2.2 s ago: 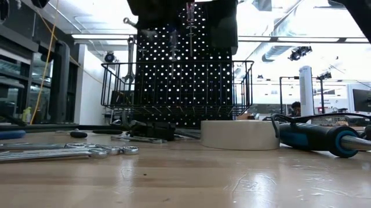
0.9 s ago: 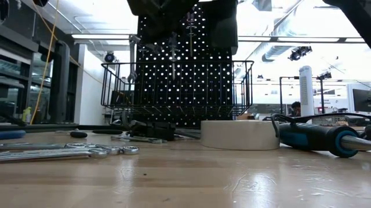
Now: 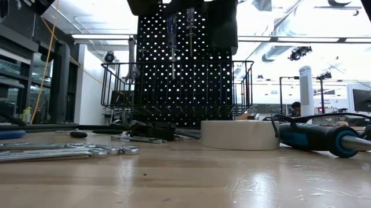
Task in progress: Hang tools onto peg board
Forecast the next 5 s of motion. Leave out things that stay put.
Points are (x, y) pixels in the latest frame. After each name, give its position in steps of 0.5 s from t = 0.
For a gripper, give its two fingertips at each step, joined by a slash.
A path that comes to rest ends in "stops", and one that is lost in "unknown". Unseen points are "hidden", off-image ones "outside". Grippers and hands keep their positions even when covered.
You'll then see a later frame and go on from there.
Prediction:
small silver wrench: (134, 58) (132, 59) (126, 58) hidden hidden hidden hidden hidden hidden hidden (130, 59)
silver combination wrench: (26, 147) (26, 147) (26, 147) (26, 147) (26, 147) (26, 147) (24, 147) (20, 147) (20, 147) (20, 147) (40, 146)
medium silver wrench: (90, 149) (90, 149) (90, 149) (90, 149) (122, 147) (148, 145) (151, 145) stops
medium silver wrench: (49, 146) (49, 146) (49, 146) (49, 146) (49, 146) (49, 146) (56, 146) (66, 147) (68, 147) (68, 147) (113, 143)
robot's left gripper: outside (53, 86)/(26, 80) outside outside outside outside outside outside outside outside (27, 160)/(25, 161)
robot's right gripper: (155, 10)/(164, 22) (236, 13)/(239, 29) (142, 84)/(142, 84) (93, 123)/(93, 123) (105, 159)/(105, 159) (109, 147)/(109, 147) (87, 156)/(87, 156) (109, 178)/(109, 178) (114, 184)/(114, 184) (113, 181)/(113, 181) (142, 102)/(142, 102)

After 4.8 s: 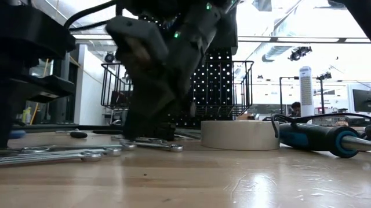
silver combination wrench: (20, 150) (49, 144) (49, 144) (49, 144) (42, 144) (20, 143) (18, 143) (17, 143) (19, 143) (37, 145) (80, 147)
medium silver wrench: (90, 147) (123, 141) stops
robot's left gripper: outside (66, 125)/(66, 125) (85, 111)/(83, 110) (100, 143)/(87, 145) (93, 174)/(93, 174) (70, 90)/(70, 90) (40, 108)/(40, 108) (50, 131)/(50, 131) (51, 137)/(51, 137) (68, 165)/(68, 165) (96, 151)/(96, 151)
robot's right gripper: (131, 144)/(131, 144) (151, 52)/(151, 52) (171, 50)/(171, 50) (197, 58)/(197, 58) (225, 57)/(225, 57) (228, 25)/(228, 25) (222, 24)/(222, 24) (222, 24)/(222, 24) (221, 24)/(221, 24) (230, 32)/(230, 32) (240, 37)/(240, 37)

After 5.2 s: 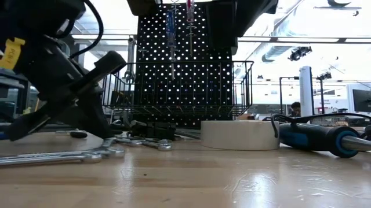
silver combination wrench: (97, 148) (103, 150) (105, 150) (104, 150) (102, 151) (114, 151) (144, 148) (174, 144) stops
large silver wrench: (44, 159) (37, 167) (35, 168) (35, 168) stops
large silver wrench: (61, 155) (54, 162) (53, 162) stops
medium silver wrench: (151, 144) (151, 144) (151, 144) (151, 144) (151, 144) (155, 144) (163, 143) (172, 142) stops
robot's left gripper: (101, 154)/(101, 154) (113, 150)/(113, 150) (119, 146)/(119, 146) (126, 141)/(126, 141) (127, 116)/(127, 116) (68, 116)/(68, 116) (24, 123)/(24, 123) outside (134, 111)/(134, 111) (151, 127)/(151, 127) (149, 136)/(149, 136)
robot's right gripper: (239, 47)/(239, 47) (191, 75)/(191, 75) (87, 127)/(102, 137) (112, 141)/(140, 153) (134, 109)/(147, 116) (78, 130)/(78, 130) (151, 184)/(151, 184) (175, 125)/(175, 125) (233, 127)/(233, 127) (271, 12)/(271, 12) (262, 10)/(262, 10)

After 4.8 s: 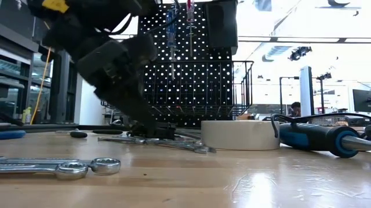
silver combination wrench: (176, 144) (176, 144) (176, 144) (200, 147) (223, 154) (226, 152) (228, 153) (229, 153) (230, 154) (238, 151) (238, 152)
robot's left gripper: (157, 128)/(157, 128) (160, 127)/(160, 127) (156, 135)/(156, 135) (153, 166)/(153, 166) (158, 178)/(158, 178) (160, 177)/(160, 177) (162, 180)/(162, 180) (164, 181)/(164, 181) (145, 154)/(145, 154) (115, 60)/(115, 60) (154, 77)/(154, 77)
robot's right gripper: (269, 10)/(269, 10) (258, 15)/(258, 15) (254, 21)/(254, 21) (266, 25)/(266, 25) (221, 81)/(225, 83) (210, 161)/(233, 163) (216, 125)/(233, 129) (223, 203)/(234, 196) (237, 198)/(237, 197) (212, 105)/(212, 105) (237, 98)/(237, 98)

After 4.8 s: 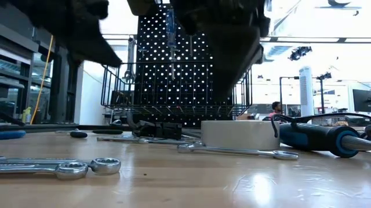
silver combination wrench: (238, 152) (238, 152) (238, 152) (239, 151) (239, 151) (252, 140) (251, 123) (250, 120) (250, 122) (247, 63) (195, 40)
robot's left gripper: (125, 65)/(125, 65) (202, 120)/(202, 120) (186, 138)/(186, 138) (193, 132)/(193, 132) (198, 129)/(198, 129) (191, 170)/(191, 170) (182, 191)/(182, 191) (185, 188)/(185, 188) (186, 187)/(186, 187) (152, 134)/(152, 134) (97, 5)/(97, 5)
robot's right gripper: (224, 109)/(224, 109) (277, 85)/(277, 85) (291, 75)/(291, 75) (290, 76)/(290, 76) (292, 76)/(292, 76) (294, 77)/(294, 77) (265, 96)/(265, 96) (223, 84)/(240, 103) (241, 154)/(255, 157) (268, 95)/(268, 95) (134, 22)/(135, 22)

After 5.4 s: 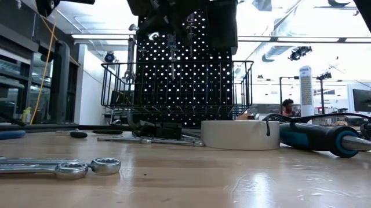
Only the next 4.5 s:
silver combination wrench: (143, 32) (136, 39) (140, 39) (145, 42) (141, 51) (134, 60) stops
robot's left gripper: (96, 2)/(96, 2) (98, 2)/(98, 2) (97, 1)/(97, 1) (97, 2)/(97, 2) (97, 2)/(97, 2) (88, 27)/(88, 27) (115, 113)/(115, 113) (135, 119)/(135, 119) (119, 135)/(119, 135) (111, 135)/(111, 135)
robot's right gripper: (139, 42)/(139, 42) (132, 49)/(132, 49) (133, 47)/(133, 47) (140, 52)/(140, 52) (145, 56)/(153, 62) (168, 30)/(177, 38) (233, 26)/(236, 31) (348, 55)/(348, 55) outside outside

